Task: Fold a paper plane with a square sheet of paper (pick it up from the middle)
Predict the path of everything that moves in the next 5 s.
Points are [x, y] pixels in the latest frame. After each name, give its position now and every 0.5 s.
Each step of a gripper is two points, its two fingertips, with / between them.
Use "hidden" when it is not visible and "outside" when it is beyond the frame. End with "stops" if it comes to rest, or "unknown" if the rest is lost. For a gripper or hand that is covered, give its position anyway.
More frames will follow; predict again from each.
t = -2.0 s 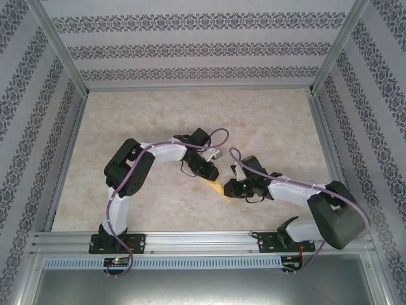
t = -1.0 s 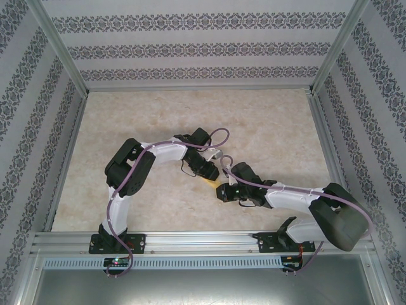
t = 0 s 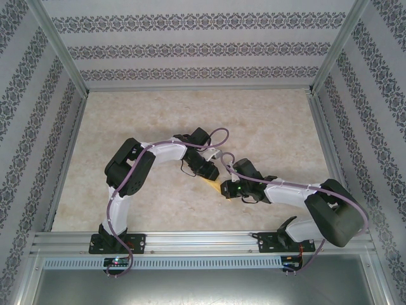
yellow folded paper: [207, 176] [207, 176] [207, 176] [207, 176] [207, 176] [207, 174] [205, 172] [204, 170] stops
robot's left gripper: [213, 179]/[217, 180] [212, 176]/[217, 178] [210, 173]/[215, 174] [216, 178]/[219, 178] [215, 181]/[218, 181] [213, 179]/[216, 178] [207, 172]/[209, 171] [202, 166]/[204, 165] [200, 163]/[202, 162] stops
robot's right gripper: [222, 189]/[223, 189] [222, 189]/[223, 189] [222, 189]/[223, 189] [222, 189]/[223, 189] [224, 189]/[224, 189] [224, 189]/[224, 189] [221, 187]/[222, 187] [221, 187]/[221, 187] [222, 187]/[222, 187] [225, 188]/[226, 187] [208, 183]/[209, 183]

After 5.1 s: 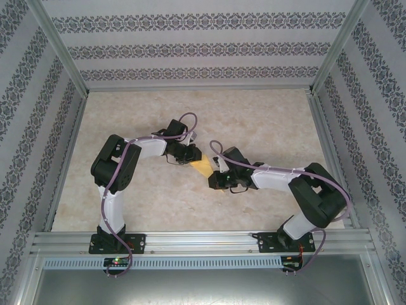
robot's left gripper: [198, 161]/[201, 160] [199, 161]/[202, 160] [199, 161]/[202, 160] [200, 161]/[203, 160] [201, 159]/[206, 158] [195, 148]/[205, 148] [200, 166]/[211, 166] [205, 170]/[210, 170] [200, 174]/[203, 174] [199, 175]/[200, 175] [199, 174]/[199, 174]
robot's right gripper: [209, 184]/[210, 184] [215, 188]/[215, 189] [220, 192]/[220, 192] [226, 197]/[227, 197] [218, 184]/[223, 184] [220, 171]/[229, 173] [233, 164]/[242, 168] [236, 168]/[245, 171] [236, 169]/[244, 172] [229, 173]/[237, 176] [212, 185]/[221, 186]

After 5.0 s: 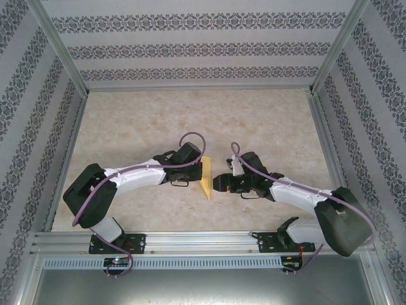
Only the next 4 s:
robot's left gripper: [199, 174]/[199, 174] [195, 175]/[195, 175] [194, 176]/[195, 176] [194, 177]/[195, 177] [191, 177]/[197, 176] [186, 175]/[196, 174] [183, 179]/[194, 178] [183, 183]/[195, 182] [181, 173]/[195, 173]
robot's right gripper: [212, 185]/[221, 186] [201, 184]/[210, 185] [199, 185]/[206, 186] [198, 185]/[202, 185] [204, 185]/[204, 185] [215, 187]/[216, 187] [212, 188]/[214, 188] [210, 187]/[212, 187] [209, 183]/[214, 182]

